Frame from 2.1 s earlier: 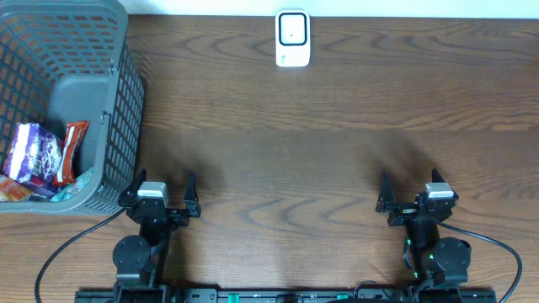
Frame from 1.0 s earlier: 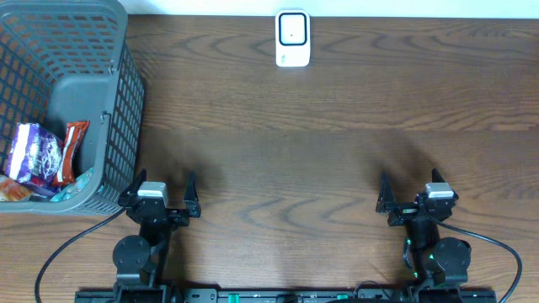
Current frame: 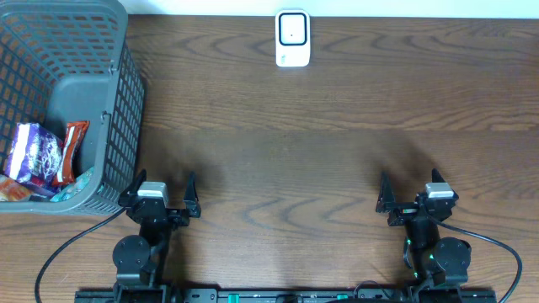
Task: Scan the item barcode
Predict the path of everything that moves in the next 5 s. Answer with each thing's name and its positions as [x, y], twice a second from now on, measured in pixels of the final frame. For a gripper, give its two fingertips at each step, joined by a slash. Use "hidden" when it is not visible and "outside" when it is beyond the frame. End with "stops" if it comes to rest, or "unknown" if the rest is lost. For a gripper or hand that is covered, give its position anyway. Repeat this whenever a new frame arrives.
robot's left gripper: [147, 171]/[191, 173] [155, 170]/[198, 175] [208, 177]/[233, 215] [198, 185]/[224, 239] [188, 122]/[224, 182] [158, 27]/[198, 84] outside/[90, 15] [21, 28]/[91, 38] outside/[57, 51] outside/[44, 64] outside/[53, 58]

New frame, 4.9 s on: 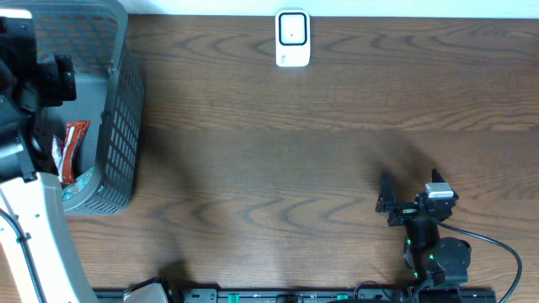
purple snack bag: [35, 158] [35, 158] [35, 158] [35, 158] [35, 158] [38, 101] [44, 30] [160, 34] [256, 69] [292, 98] [313, 116]
red candy bar: [72, 152] [72, 152] [72, 152] [72, 152] [72, 152] [81, 151] [88, 150] hidden hidden hidden [88, 150]
robot's left gripper: outside/[55, 58] outside/[43, 63] outside/[47, 103] [5, 149]/[56, 141] [23, 156]/[52, 151] [39, 135]/[41, 134] outside [155, 36]/[157, 35] [292, 89]/[294, 88] [305, 112]/[323, 104] [284, 71]/[309, 61]

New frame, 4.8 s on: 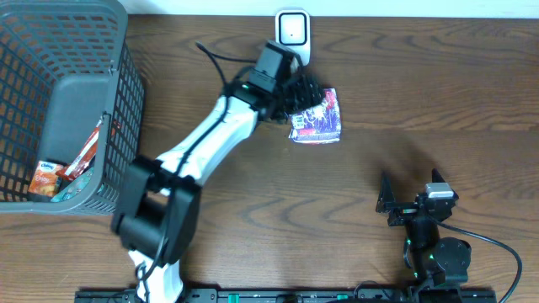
red candy bar: [88, 150] [88, 150] [88, 150] [88, 150] [88, 150] [88, 150] [88, 150] [88, 150] [88, 150] [70, 98] [49, 47]
robot's left gripper: [299, 103]/[323, 93] [200, 20]/[227, 8] outside outside outside/[22, 90] [41, 111]/[82, 107] [69, 134]/[102, 125] [81, 144]/[112, 134] [86, 150]/[92, 149] [80, 117]/[81, 116] [38, 13]/[40, 12]

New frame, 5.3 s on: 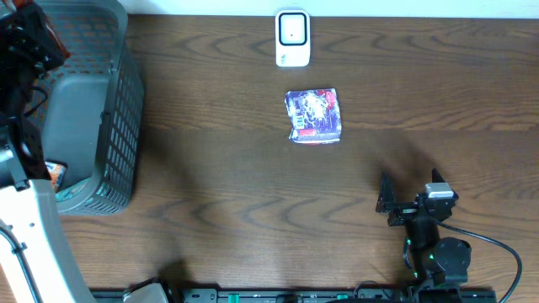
red candy bar: [39, 25] [108, 12] [181, 43] [256, 90] [273, 110] [274, 114] stops
robot's left gripper: [35, 8]/[37, 8] outside [235, 46]/[237, 45] [277, 96]/[279, 96] [270, 103]/[288, 99] [209, 22]/[231, 15] [19, 40]/[53, 18] [5, 140]/[45, 110] [56, 144]/[85, 109] [58, 159]/[76, 118] [67, 169]/[84, 130]

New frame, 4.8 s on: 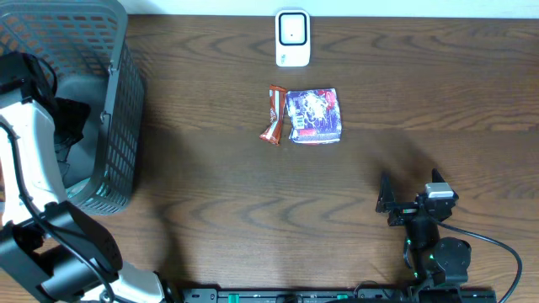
teal packet: [77, 192] [77, 192] hidden hidden hidden hidden hidden [25, 108] [30, 76] [54, 44] [138, 49]
robot's left gripper: [62, 164]/[79, 124] [78, 181]/[90, 144] [84, 194]/[94, 158] [81, 194]/[90, 158] [83, 198]/[92, 162] [88, 190]/[93, 170] [84, 175]/[85, 171] [26, 112]/[26, 106] [42, 62]/[44, 58] [68, 45]/[72, 43] [150, 54]/[156, 54]

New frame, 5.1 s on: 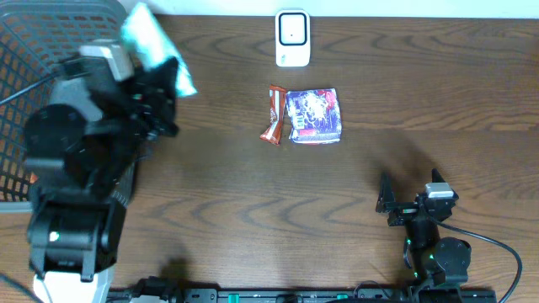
teal packet: [157, 52] [243, 89] [258, 119] [261, 122] stops
small orange packet: [46, 167] [46, 167] [46, 167] [46, 167] hidden [46, 167] hidden [46, 167] [58, 142] [76, 101] [95, 59]
robot's left gripper: [174, 61]/[179, 62] [244, 99]/[249, 100] [250, 119]/[270, 120] [226, 44]/[251, 46] [6, 50]/[44, 30] [13, 120]/[58, 115] [40, 145]/[78, 147] [31, 169]/[68, 169] [38, 167]/[67, 169] [48, 162]/[51, 162] [55, 40]/[60, 41]

